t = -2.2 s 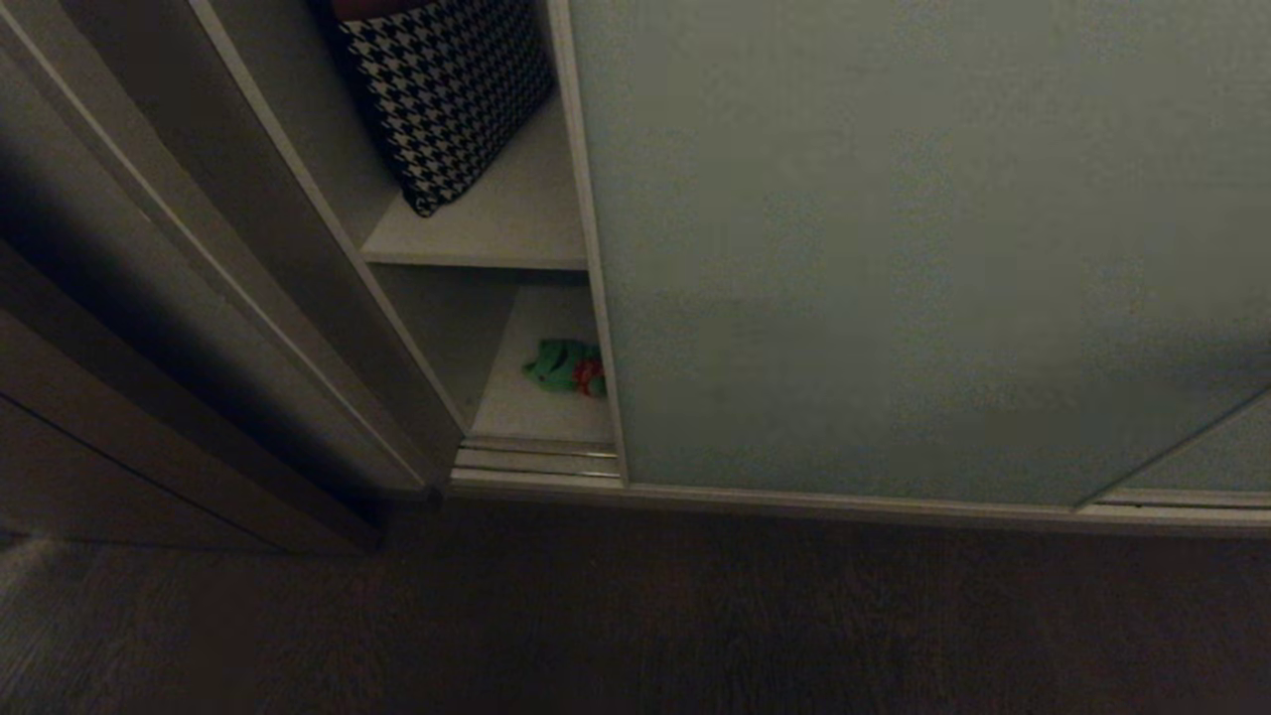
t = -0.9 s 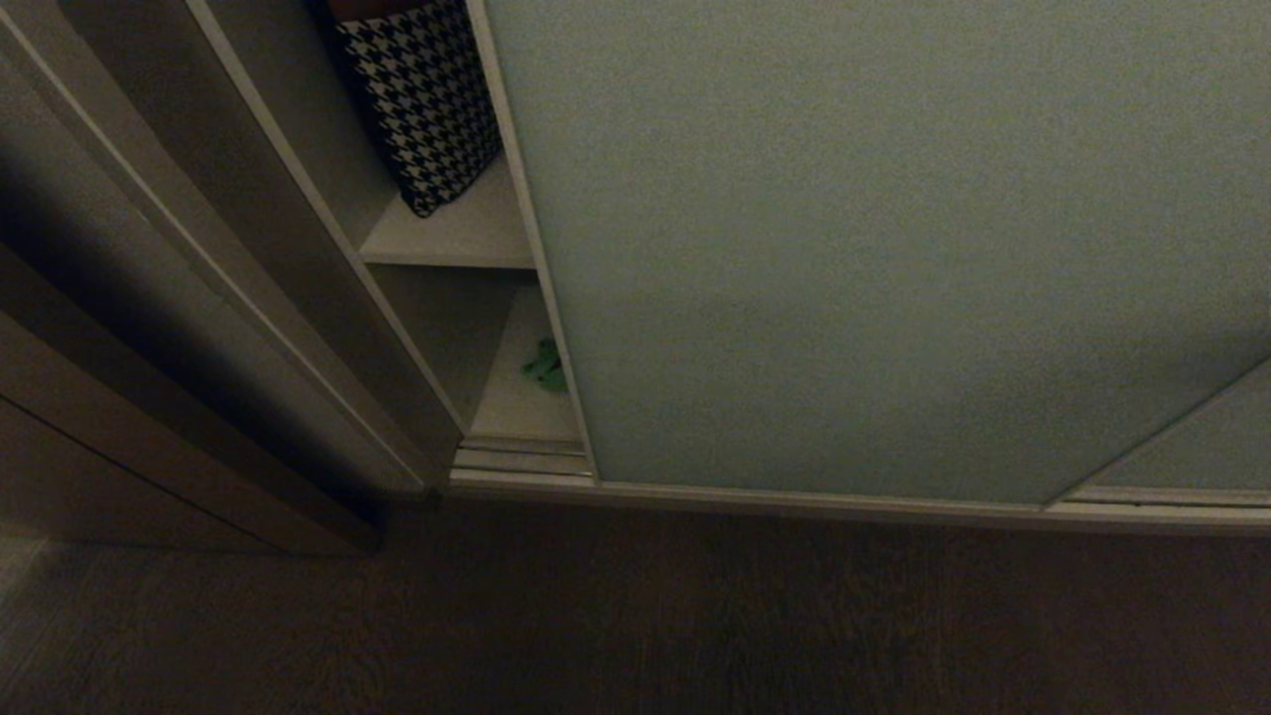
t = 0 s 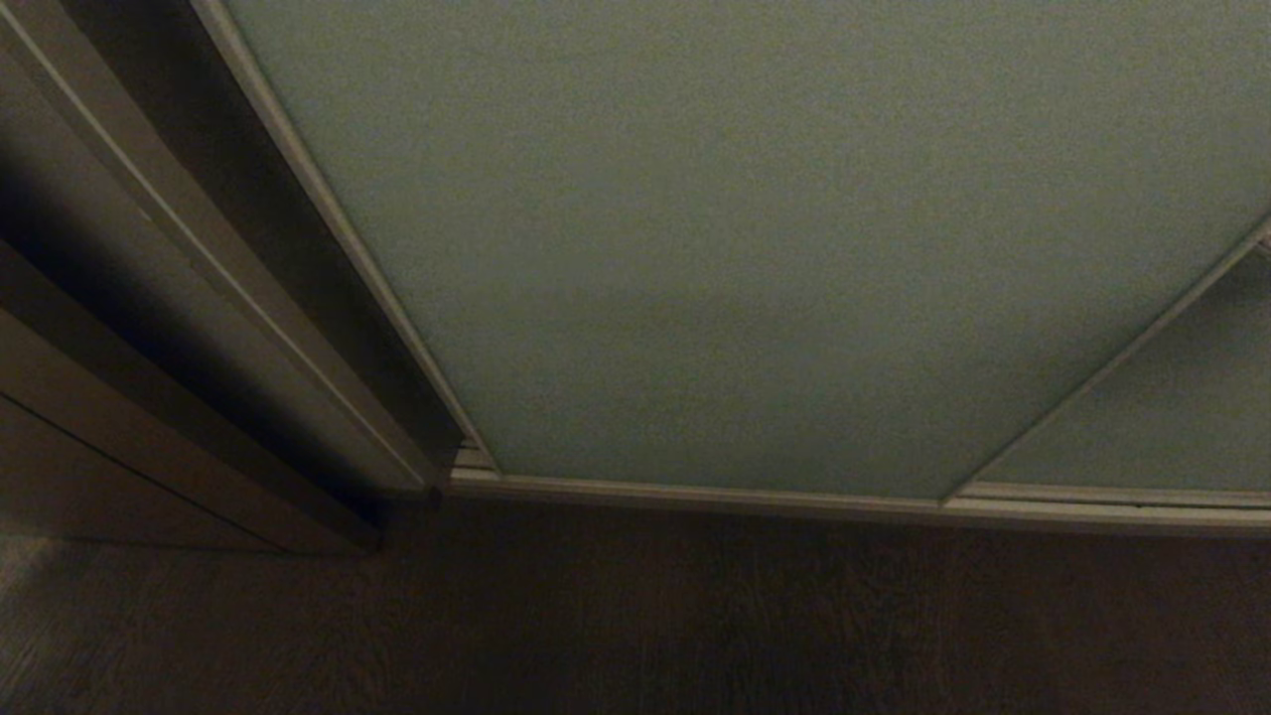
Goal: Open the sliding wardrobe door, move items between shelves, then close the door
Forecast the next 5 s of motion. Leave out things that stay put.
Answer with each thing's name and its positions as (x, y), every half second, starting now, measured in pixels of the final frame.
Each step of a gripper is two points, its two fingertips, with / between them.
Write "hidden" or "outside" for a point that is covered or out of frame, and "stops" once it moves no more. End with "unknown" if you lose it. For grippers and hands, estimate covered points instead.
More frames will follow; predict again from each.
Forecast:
pale green sliding wardrobe door: (767, 220) (696, 207) (743, 217) (727, 212) (699, 209) stops
robot's right gripper: (1269, 239)/(1268, 241) outside (1236, 203)/(1234, 205) (1233, 202)/(1232, 204) outside outside outside stops

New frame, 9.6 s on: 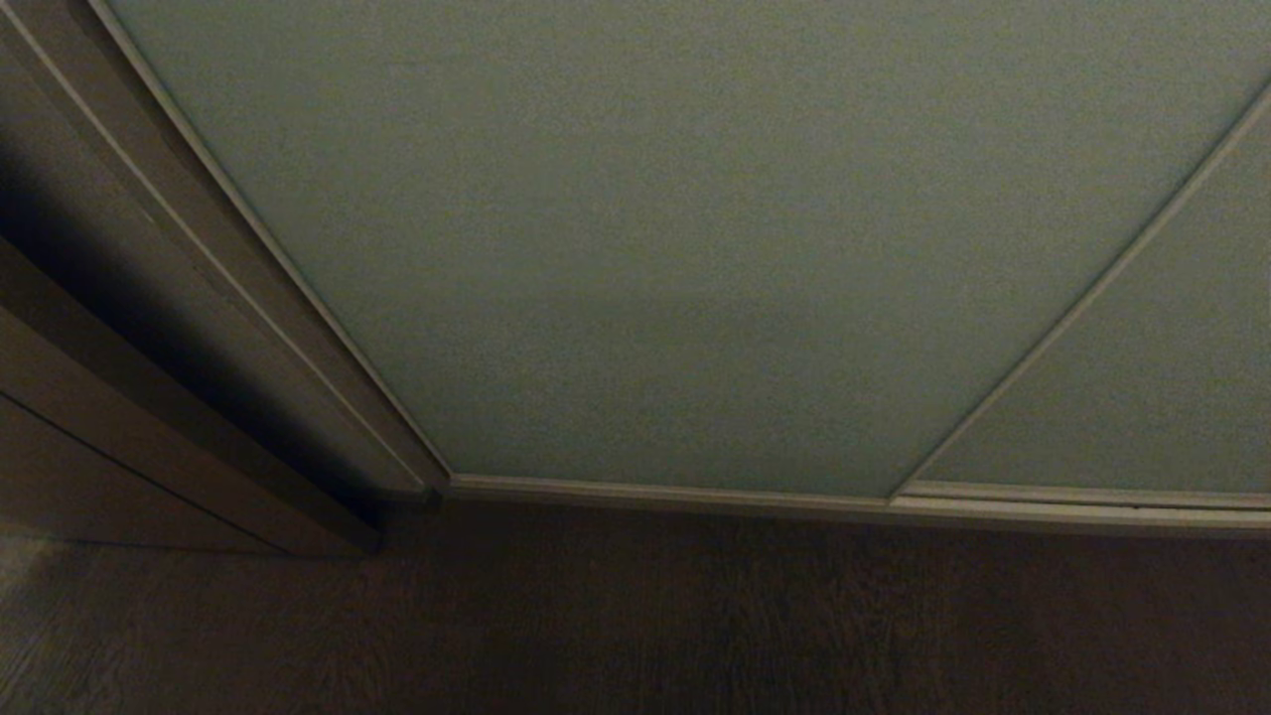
pale green sliding wardrobe door: (691, 207) (691, 207) (691, 207) (691, 207) (691, 207) (691, 207) (691, 207) (691, 207) (703, 209) (747, 217) (791, 225)
robot's left gripper: outside outside outside outside outside (72, 40)/(75, 40) (109, 55)/(112, 54) (95, 46)/(98, 45) (155, 78)/(158, 77) (221, 70)/(223, 70) outside

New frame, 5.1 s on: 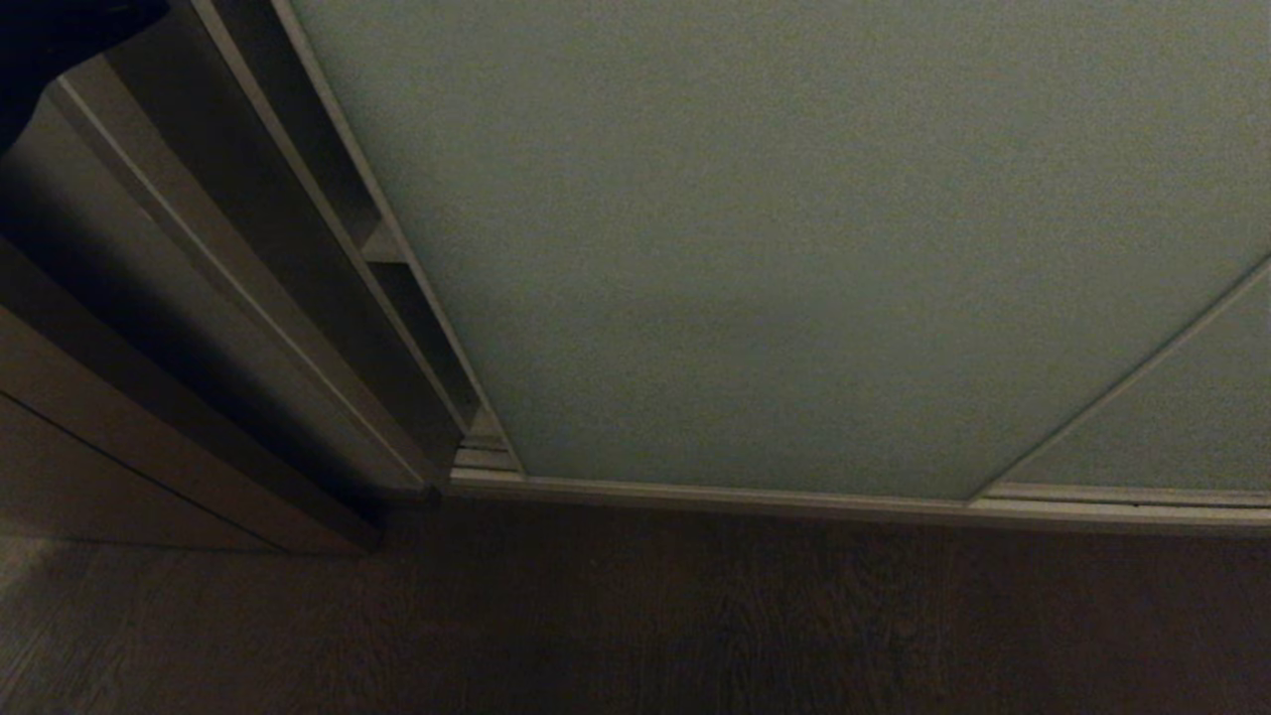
pale green sliding wardrobe door: (796, 226) (842, 233) (883, 238) (915, 242) (951, 248) (989, 256) (1022, 263) (1054, 271) (1074, 282) (1094, 294) (1111, 305)
robot's left gripper: outside (186, 28)/(188, 27) (384, 70)/(386, 70) (509, 111)/(510, 110) (583, 120)/(585, 120) (675, 163)/(677, 163) (723, 183)/(724, 183) (688, 162)/(689, 162) (569, 93)/(571, 92) (114, 102)/(117, 102) outside

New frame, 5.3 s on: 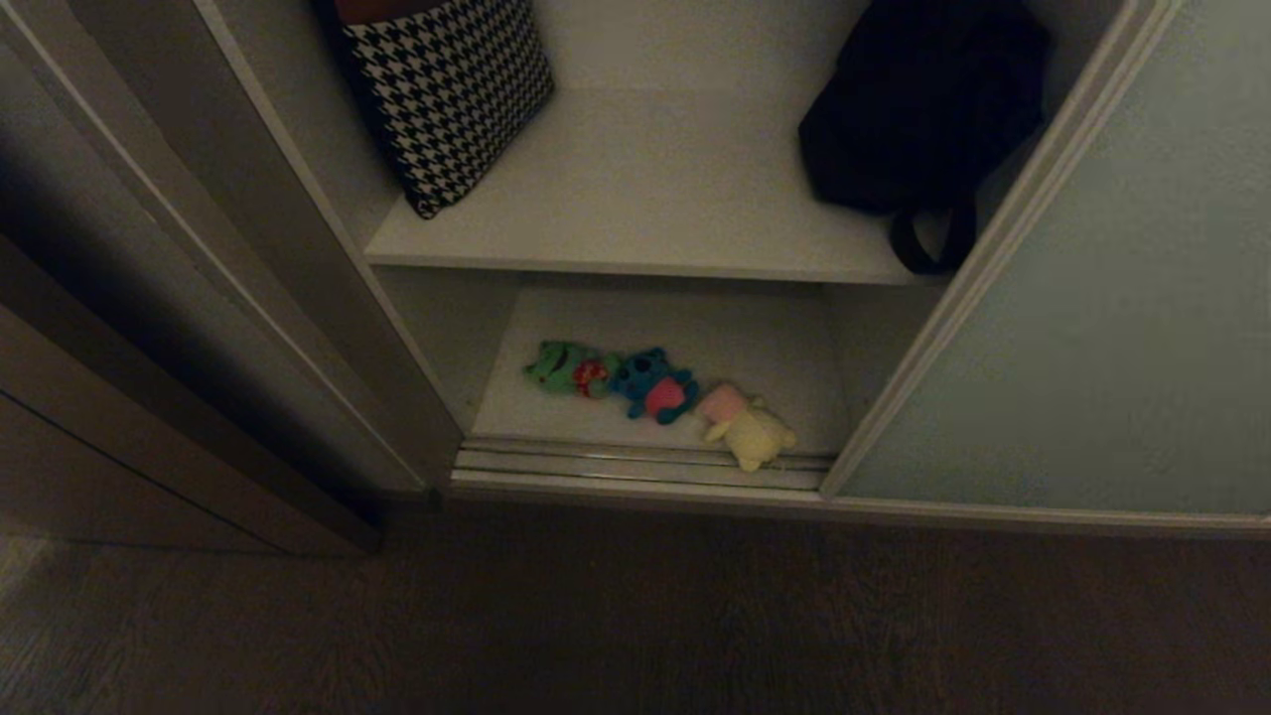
pale green sliding wardrobe door: (1116, 310) (1120, 314) (1122, 316) (1127, 328) (1134, 356) (1139, 377) (1144, 386) (1149, 400) (1154, 407) stops

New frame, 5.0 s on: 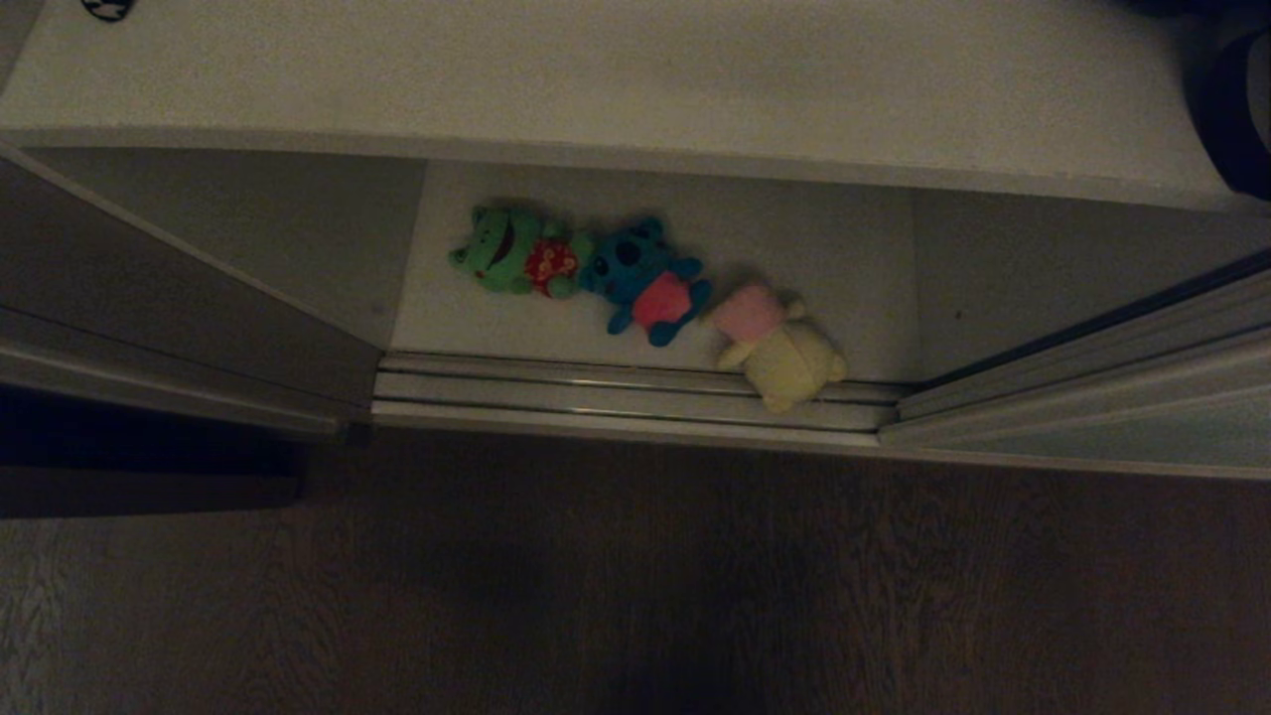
robot's left gripper: outside outside outside (136, 621)/(139, 622) (380, 542)/(381, 543) (509, 483)/(510, 484) (550, 425)/(552, 425) (533, 415)/(574, 423) (558, 383)/(616, 407) (573, 365)/(635, 398) (580, 356)/(643, 389)

